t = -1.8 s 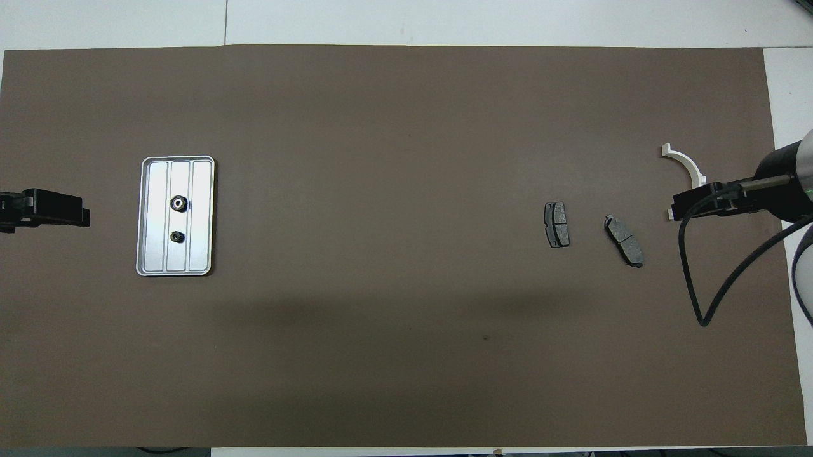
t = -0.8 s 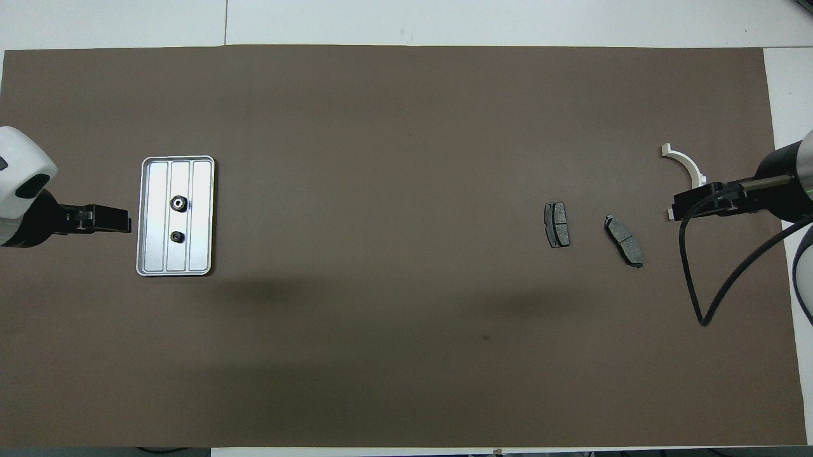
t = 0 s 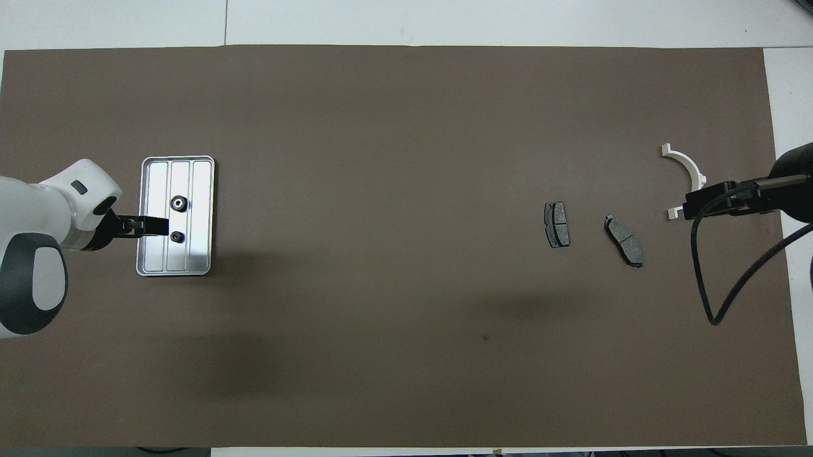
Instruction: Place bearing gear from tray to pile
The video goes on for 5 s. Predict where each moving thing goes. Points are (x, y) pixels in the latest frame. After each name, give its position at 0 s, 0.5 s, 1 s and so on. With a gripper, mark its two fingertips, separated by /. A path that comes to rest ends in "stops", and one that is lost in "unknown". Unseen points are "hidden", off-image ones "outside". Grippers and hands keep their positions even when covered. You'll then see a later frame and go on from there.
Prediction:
robot's left gripper: (161, 227)/(111, 229) (175, 230)/(127, 231) (184, 234)/(138, 235) (189, 233)/(144, 234) (190, 234)/(146, 235) (191, 236)/(151, 236) (183, 236)/(172, 236) (176, 223)/(164, 224) (258, 209)/(247, 211) (346, 210)/(335, 213) (370, 220)/(360, 223)
robot's right gripper: (760, 205)/(689, 211) (760, 205)/(690, 211) (758, 202)/(688, 208) (734, 200)/(669, 205) (708, 205)/(648, 208) (682, 207)/(626, 207) (651, 195)/(600, 193) (644, 189)/(595, 187) stops

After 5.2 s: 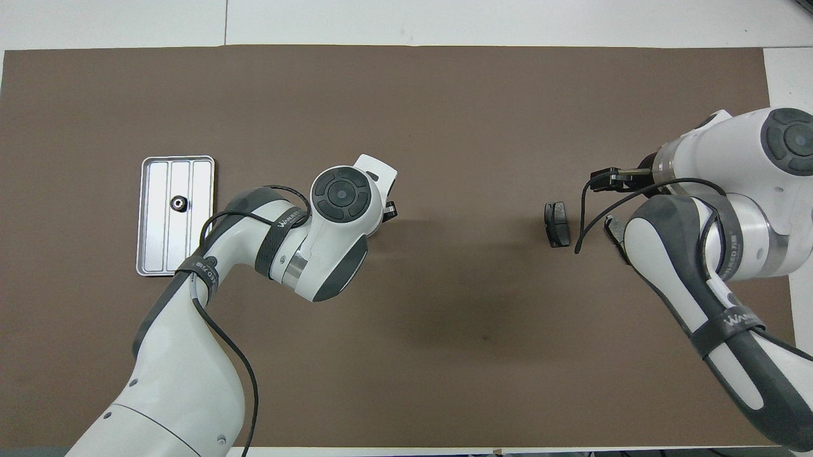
robot's left gripper: (368, 220)/(357, 224) (367, 221)/(356, 224) (375, 214)/(333, 226) (282, 183)/(232, 193) (157, 183)/(108, 186) (166, 178)/(121, 179) (187, 183)/(142, 182) (191, 195)/(147, 195) (185, 196)/(140, 196) (185, 191)/(140, 191) (191, 198)/(147, 199)
robot's right gripper: (646, 188)/(597, 186) (645, 189)/(595, 186) (641, 190)/(592, 188) (570, 209)/(521, 199) (479, 245)/(429, 232) (428, 253)/(379, 237) (401, 248)/(355, 233) (390, 235)/(349, 218) (386, 233)/(346, 216) (387, 236)/(350, 217) (376, 231)/(356, 220)

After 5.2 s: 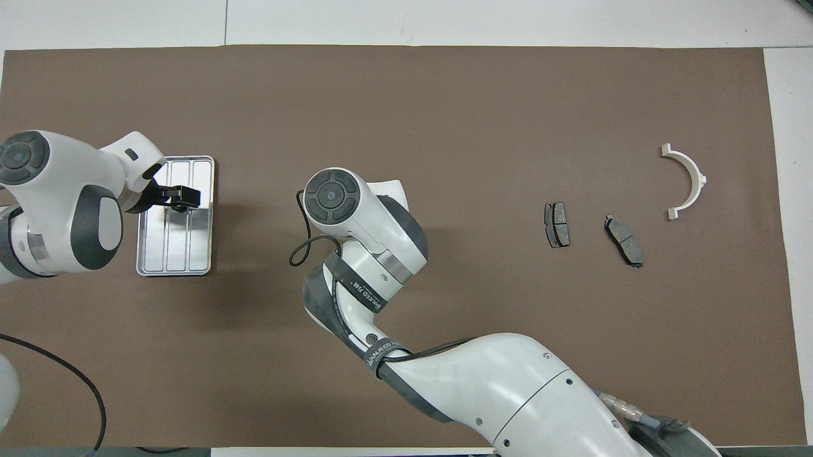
larger bearing gear with silver centre: (179, 203) (179, 203) (179, 203) (179, 202) (198, 192) (268, 185) hidden hidden hidden hidden (386, 199)
robot's left gripper: (192, 200)/(148, 201) (196, 202)/(153, 202) (193, 202)/(160, 202) (186, 202)/(170, 202) (189, 188)/(173, 189) (279, 185)/(263, 189) (341, 186)/(325, 190) (392, 197)/(377, 202) (396, 198)/(381, 203) (392, 179)/(350, 190) (314, 129)/(264, 144)
robot's right gripper: (372, 229)/(360, 222) (371, 228)/(361, 223) (408, 200)/(397, 195) (522, 153)/(508, 152) (624, 135)/(611, 137) (632, 149)/(620, 151) (633, 155)/(622, 157) (629, 154)/(619, 156) (647, 147)/(605, 155) (653, 146)/(605, 157) (571, 176)/(518, 171)

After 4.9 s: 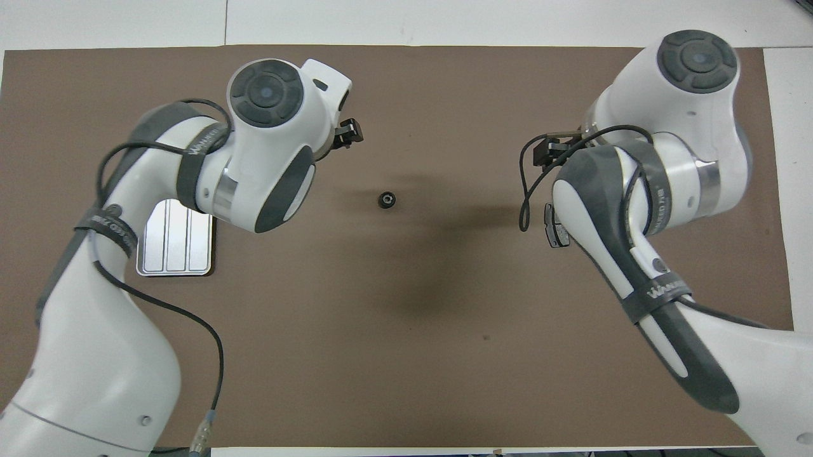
robot's left gripper: (341, 140)/(293, 155) (172, 105)/(115, 119) (86, 153)/(17, 162) (75, 192)/(4, 200) (75, 197)/(3, 202) (80, 192)/(10, 197) (78, 192)/(9, 198) (78, 192)/(8, 198) (87, 193)/(18, 198) stops
robot's right gripper: (598, 167)/(545, 166) (495, 212)/(444, 198) (429, 234)/(385, 212) (406, 221)/(367, 200) (409, 215)/(372, 195) (402, 212)/(376, 198) (396, 209)/(383, 201) (425, 193)/(410, 187) (539, 147)/(520, 146) (600, 135)/(583, 137) (594, 152)/(578, 154)

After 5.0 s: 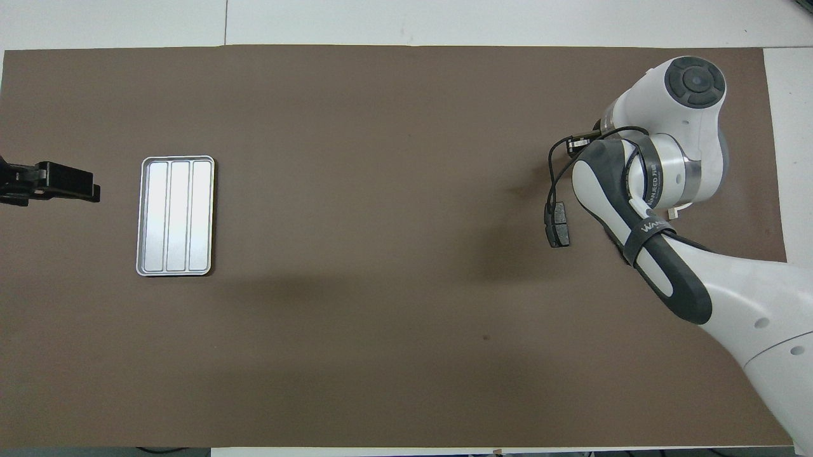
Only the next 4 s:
robot's right gripper: (594, 153)/(578, 155) (591, 160)/(575, 161) (599, 157)/(569, 160) (624, 150)/(577, 155) (634, 146)/(584, 151) (658, 149)/(603, 154) (713, 196)/(647, 201) (741, 220)/(670, 225) (756, 229)/(682, 234)

